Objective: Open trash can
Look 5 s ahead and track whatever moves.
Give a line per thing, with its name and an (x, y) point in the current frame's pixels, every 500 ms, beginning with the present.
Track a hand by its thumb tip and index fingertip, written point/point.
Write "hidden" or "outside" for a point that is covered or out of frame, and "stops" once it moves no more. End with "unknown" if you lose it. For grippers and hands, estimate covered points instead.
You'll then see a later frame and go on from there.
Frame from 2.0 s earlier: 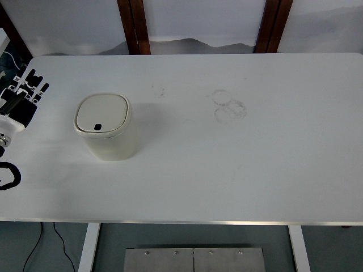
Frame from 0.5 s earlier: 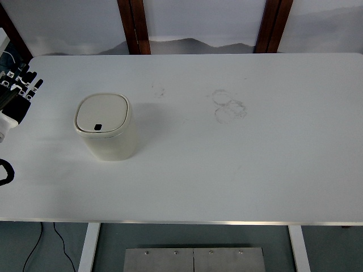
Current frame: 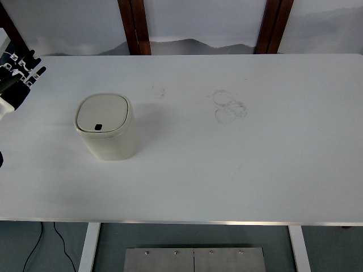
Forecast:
black and white robot hand: (20, 76)/(19, 52) (80, 65)/(76, 30) (86, 106)/(101, 59) (73, 123)/(98, 77) (75, 130)/(103, 85) (76, 141)/(106, 96) (75, 150)/(106, 104) (76, 153)/(109, 108) (79, 154)/(111, 109) stops

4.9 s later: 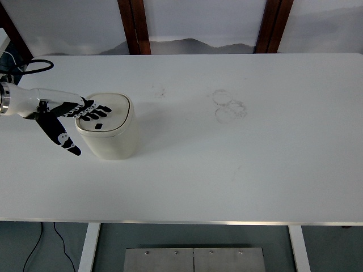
cream trash can with hinged lid: (107, 126) (109, 126) (109, 125) (110, 125) (110, 125) (110, 125) (111, 125) (111, 124) (111, 118) stops
black and white robot hand: (80, 154)/(111, 110) (82, 156)/(113, 112) (83, 152)/(115, 108) (85, 149)/(117, 105) (87, 151)/(119, 108) (89, 153)/(121, 111) (90, 154)/(123, 113) (94, 131)/(123, 90) (91, 81)/(110, 40) (64, 66)/(76, 28) (30, 63)/(38, 27)

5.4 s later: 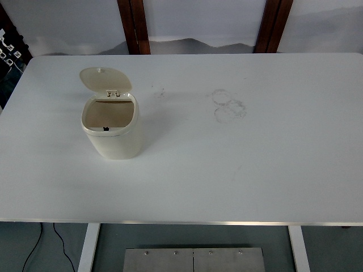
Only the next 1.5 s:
black and white robot hand: (2, 61)/(7, 27) (2, 74)/(7, 46) (3, 85)/(8, 62) (4, 85)/(9, 62)

